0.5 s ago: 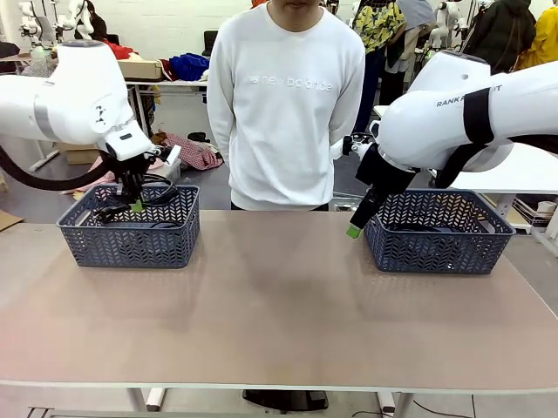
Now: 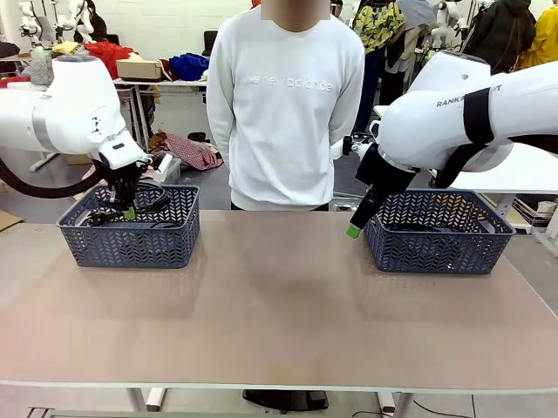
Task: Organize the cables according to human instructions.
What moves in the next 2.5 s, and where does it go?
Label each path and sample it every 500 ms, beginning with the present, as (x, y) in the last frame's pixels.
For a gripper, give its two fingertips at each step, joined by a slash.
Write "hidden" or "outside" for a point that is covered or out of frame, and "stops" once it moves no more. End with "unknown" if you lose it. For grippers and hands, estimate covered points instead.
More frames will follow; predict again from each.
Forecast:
coiled black cable: (132, 205) (135, 226) stops
robot's left gripper: (130, 216)/(132, 212) (128, 220)/(134, 208) (127, 218)/(136, 195) stops

